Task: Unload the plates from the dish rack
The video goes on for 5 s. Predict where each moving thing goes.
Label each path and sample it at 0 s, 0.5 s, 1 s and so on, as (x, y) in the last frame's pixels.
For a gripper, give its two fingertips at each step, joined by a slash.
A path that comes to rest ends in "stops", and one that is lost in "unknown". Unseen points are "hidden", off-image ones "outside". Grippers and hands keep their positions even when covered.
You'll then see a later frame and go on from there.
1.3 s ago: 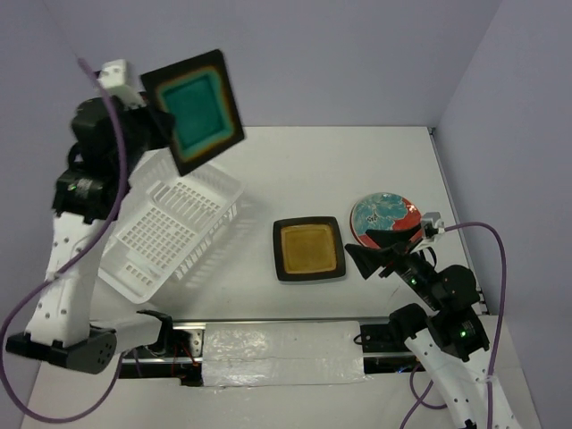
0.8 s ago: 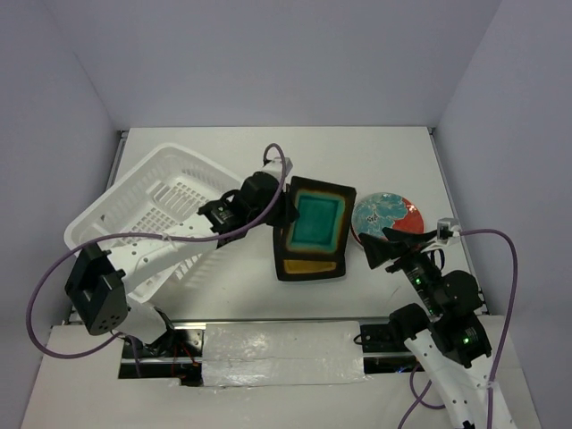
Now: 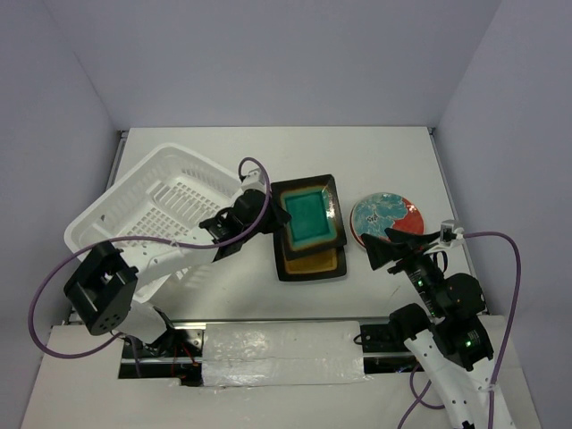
teal square plate with dark rim: (309, 217) (308, 224) (308, 230) (310, 237) stops
robot's left gripper: (287, 214)/(288, 214) (286, 228)/(287, 227) (284, 230)/(286, 230) (289, 235)/(291, 234) (282, 239)/(289, 237) (272, 235)/(286, 233) (274, 221)/(289, 221) (278, 212)/(293, 213) (278, 185)/(306, 191) (314, 219)/(338, 246) (276, 215)/(305, 240)

